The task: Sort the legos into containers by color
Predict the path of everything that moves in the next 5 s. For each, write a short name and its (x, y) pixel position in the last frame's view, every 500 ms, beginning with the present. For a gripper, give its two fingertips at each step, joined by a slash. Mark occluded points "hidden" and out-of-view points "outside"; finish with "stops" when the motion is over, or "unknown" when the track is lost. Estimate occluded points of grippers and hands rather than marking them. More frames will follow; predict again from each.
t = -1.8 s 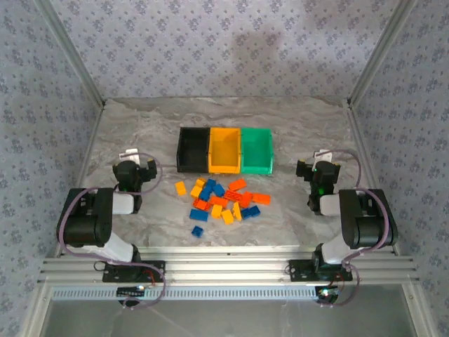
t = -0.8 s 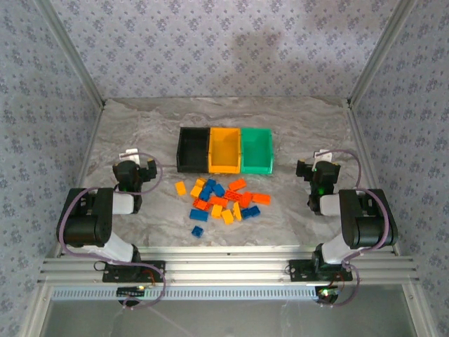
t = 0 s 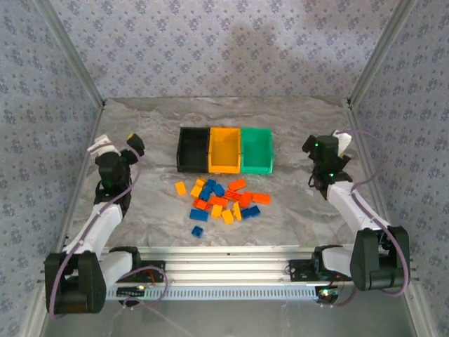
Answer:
long orange brick: (261, 199) (261, 199) (261, 199) (261, 199) (263, 201) (262, 201) (259, 163) (256, 154) stops
yellow brick: (180, 188) (180, 188) (180, 188) (180, 188) (180, 188) (180, 188) (180, 188) (180, 188) hidden hidden (180, 175)
robot's left gripper: (110, 148)/(131, 135) (136, 160)/(150, 144) (161, 187)/(179, 176) (159, 192)/(177, 181) (161, 194)/(180, 183) (162, 195)/(180, 184) (161, 195)/(181, 185) (155, 204)/(176, 194) (164, 199)/(183, 192) (173, 188)/(185, 184) (174, 183)/(180, 181)
robot's right gripper: (315, 140)/(338, 154) (278, 164)/(300, 175) (251, 195)/(275, 198) (255, 195)/(276, 198) (258, 195)/(279, 200) (261, 198)/(275, 203) (257, 169)/(271, 174) (252, 142)/(268, 147) (252, 139)/(271, 146) (257, 151)/(277, 157) (262, 157)/(282, 164)

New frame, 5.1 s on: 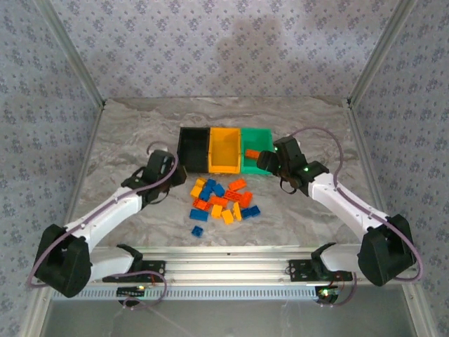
yellow brick: (180, 175) (192, 143) (189, 151) stops
robot's left gripper: (175, 174)/(181, 172) (185, 142)/(195, 138) (187, 141)/(210, 134) (173, 198)/(194, 193) (167, 203)/(187, 196) (166, 203)/(187, 196) (164, 204)/(185, 197) (164, 205)/(185, 198) (163, 206)/(184, 198) (162, 207)/(183, 199) (164, 211)/(186, 205)
robot's right gripper: (263, 159)/(283, 166) (265, 173)/(284, 181) (256, 191)/(275, 195) (252, 205)/(268, 206) (270, 209)/(282, 211) (254, 205)/(274, 207) (263, 206)/(279, 209) (257, 209)/(274, 212) (260, 217)/(271, 218) (242, 184)/(249, 184) (216, 147)/(227, 147)

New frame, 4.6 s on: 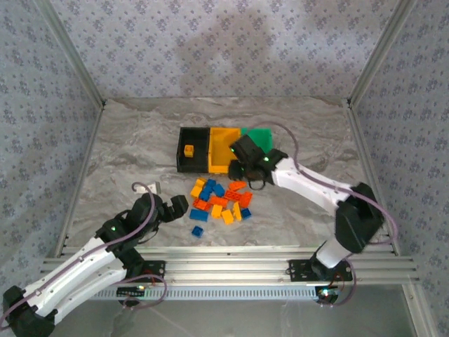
small blue brick: (197, 231) hidden hidden hidden hidden hidden hidden hidden (229, 158) stops
robot's left gripper: (162, 207)/(184, 200) (165, 211)/(188, 206) (182, 225)/(203, 228) (188, 228)/(202, 232) (196, 222)/(203, 223) (216, 156)/(223, 156) (221, 150)/(234, 150) (215, 155)/(239, 154) (175, 192)/(199, 190) (164, 196)/(188, 192) (153, 201)/(178, 196)
robot's right gripper: (234, 173)/(241, 173) (215, 145)/(229, 146) (225, 150)/(243, 152) (241, 164)/(259, 166) (248, 172)/(267, 175) (257, 184)/(276, 188) (258, 191)/(276, 196) (243, 207)/(257, 207) (230, 206)/(240, 204) (233, 208)/(239, 207) (216, 184)/(221, 183)

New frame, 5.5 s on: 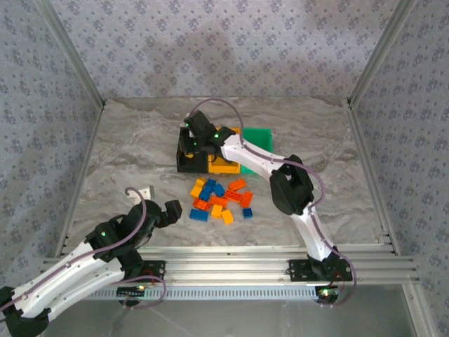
long yellow brick: (191, 150) (197, 157) (196, 157) (196, 157) (196, 157) (196, 157) hidden hidden hidden hidden (196, 157)
long blue brick: (199, 215) (199, 215) (199, 215) hidden hidden hidden hidden hidden hidden hidden (228, 161)
robot's left gripper: (153, 210)/(176, 204) (154, 211)/(178, 205) (171, 209)/(195, 207) (186, 214)/(210, 219) (188, 213)/(208, 218) (192, 210)/(207, 214) (208, 165)/(223, 166) (221, 147)/(237, 148) (223, 146)/(248, 148) (190, 184)/(215, 185) (172, 194)/(197, 192)
robot's right gripper: (185, 145)/(189, 145) (183, 138)/(198, 138) (208, 146)/(224, 146) (234, 170)/(251, 171) (239, 169)/(256, 170) (241, 170)/(259, 172) (253, 178)/(270, 181) (261, 190)/(278, 194) (250, 203)/(268, 204) (240, 209)/(253, 208) (245, 211)/(252, 211)

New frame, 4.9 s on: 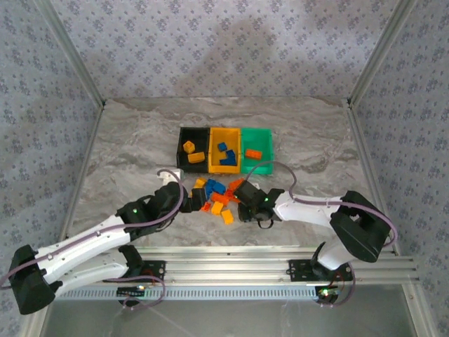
yellow brick: (227, 217) (227, 217) (227, 217) hidden hidden hidden hidden hidden (188, 156) stops
robot's left gripper: (175, 192)/(200, 191) (166, 201)/(191, 198) (164, 203)/(188, 200) (163, 204)/(187, 201) (158, 206)/(183, 202) (155, 208)/(180, 203) (155, 209)/(179, 204) (156, 213)/(179, 207) (158, 212)/(181, 206) (186, 202)/(206, 202) (188, 191)/(203, 191)
robot's right gripper: (244, 213)/(250, 212) (229, 169)/(236, 169) (216, 149)/(225, 149) (220, 149)/(237, 149) (218, 213)/(235, 208) (223, 220)/(231, 217) (207, 191)/(215, 189) (187, 153)/(194, 152) (183, 142)/(199, 142) (211, 154)/(227, 153) (230, 167)/(247, 168)

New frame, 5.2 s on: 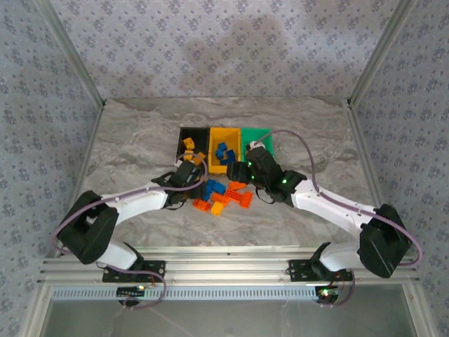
yellow brick: hidden hidden (180, 213) (180, 213) (178, 209) (186, 181) (192, 149) (201, 143) hidden (201, 143) (201, 143)
robot's left gripper: (185, 188)/(201, 187) (184, 193)/(195, 192) (168, 199)/(188, 196) (168, 211)/(185, 208) (172, 212)/(183, 210) (186, 165)/(196, 162) (186, 142)/(196, 140) (185, 137)/(205, 133) (194, 160)/(219, 160) (174, 199)/(196, 195) (168, 204)/(189, 199)
robot's right gripper: (231, 167)/(248, 168) (233, 168)/(250, 169) (234, 167)/(251, 168) (236, 166)/(252, 167) (237, 167)/(254, 169) (239, 170)/(256, 172) (243, 173)/(260, 175) (246, 173)/(263, 177) (243, 180)/(261, 183) (243, 197)/(259, 200) (249, 198)/(260, 200)

